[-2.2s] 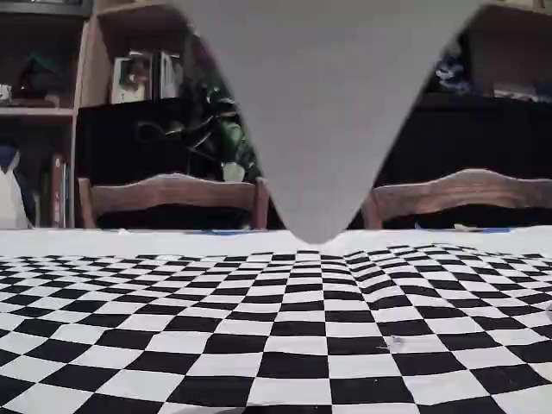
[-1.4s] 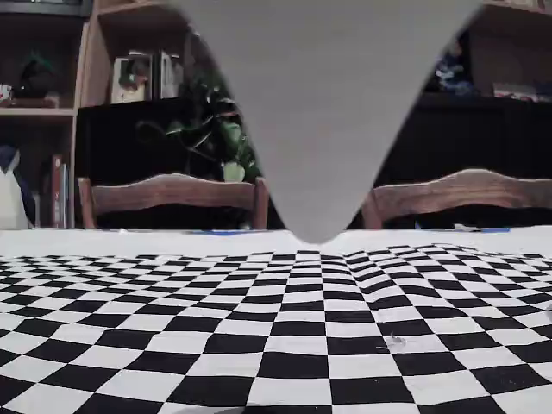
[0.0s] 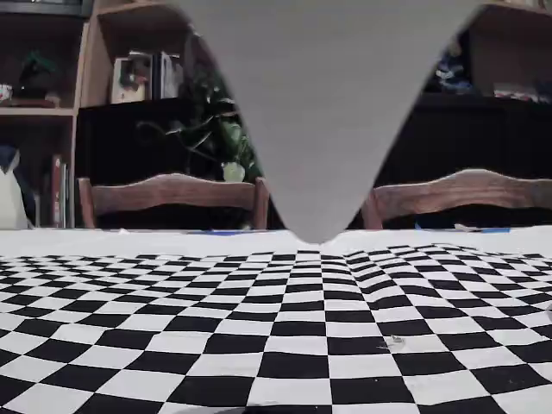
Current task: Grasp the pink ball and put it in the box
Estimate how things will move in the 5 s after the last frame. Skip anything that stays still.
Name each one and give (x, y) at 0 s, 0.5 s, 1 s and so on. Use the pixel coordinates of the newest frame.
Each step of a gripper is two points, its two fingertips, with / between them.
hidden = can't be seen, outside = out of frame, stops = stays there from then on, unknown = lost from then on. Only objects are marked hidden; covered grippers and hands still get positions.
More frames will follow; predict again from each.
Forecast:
robot gripper: (314, 238)/(317, 242) (314, 238)/(317, 242) (314, 238)/(317, 242) (314, 236)/(317, 240) (313, 232)/(317, 237) (302, 210)/(318, 217) (245, 115)/(327, 131) (188, 19)/(336, 46) outside outside outside

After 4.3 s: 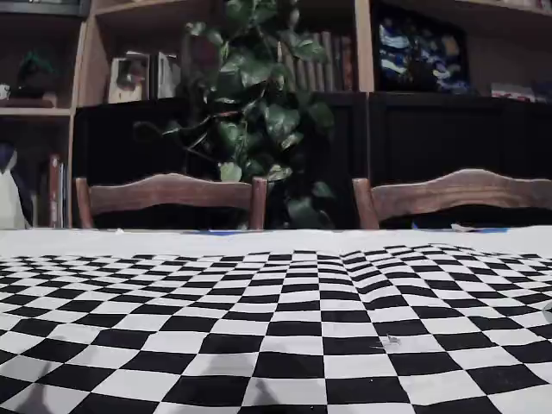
pink faceted ball: hidden hidden hidden hidden hidden hidden hidden hidden hidden (535, 362) (457, 363)

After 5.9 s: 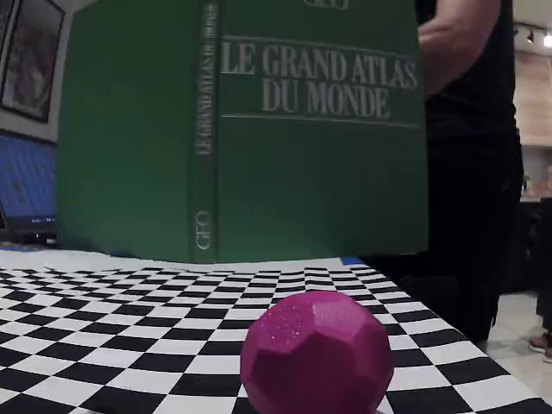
pink faceted ball: (317, 364) (306, 364) (295, 364) (284, 364) (274, 365) (265, 365) (256, 366) (249, 367) stops
robot gripper: outside outside outside outside (148, 37)/(340, 29) (142, 81)/(343, 75) (135, 136)/(346, 132) (128, 189)/(350, 187) (123, 234)/(353, 233) (118, 279)/(356, 280) (118, 300)/(356, 302)

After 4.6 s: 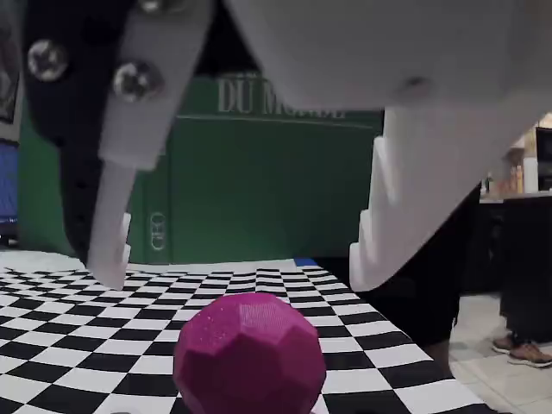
robot gripper: (117, 288)/(356, 289) (118, 303)/(356, 305) (119, 319)/(356, 322) (120, 335)/(357, 338) (122, 351)/(357, 354) (123, 355)/(356, 358) (124, 360)/(355, 361) (125, 366)/(355, 368) (125, 372)/(355, 376) (126, 379)/(355, 383) (127, 388)/(356, 392)

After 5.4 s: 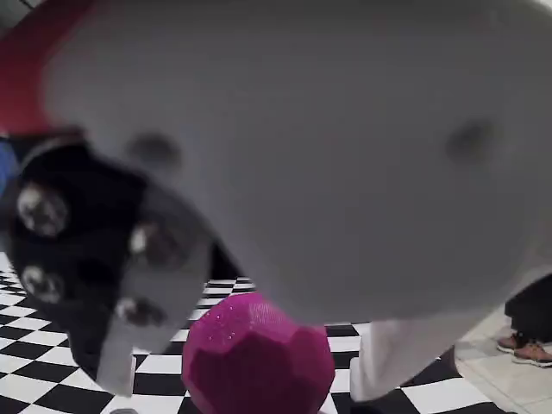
pink faceted ball: (259, 367) (259, 367) (277, 364) (290, 337) (289, 277) (288, 217) (288, 157) (287, 96) (286, 35) (287, 10) (287, 0)
robot gripper: (128, 396)/(356, 399) (130, 387)/(356, 389) (177, 390)/(360, 388) (213, 371)/(362, 365) (216, 314)/(357, 308) (220, 257)/(353, 251) (224, 195)/(347, 189) (228, 133)/(341, 127) (232, 71)/(336, 66) (232, 27)/(336, 21) outside

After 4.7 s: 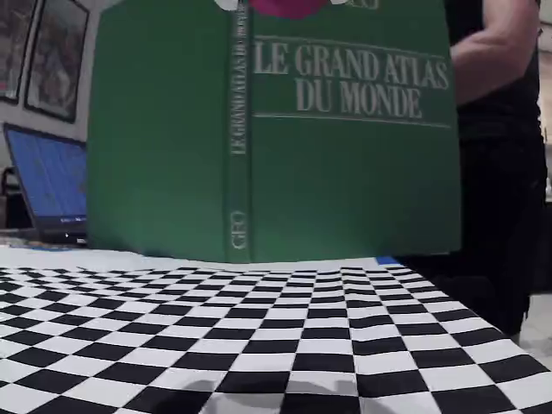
pink faceted ball: (287, 0) (287, 0) (287, 0) (287, 0) (287, 0) (287, 0) (287, 0) (286, 0) (287, 28) (287, 56) (287, 85)
robot gripper: (232, 9)/(336, 3) outside outside outside outside outside outside (231, 23)/(337, 17) (233, 55)/(337, 49) (234, 87)/(336, 81) (235, 119)/(336, 113)

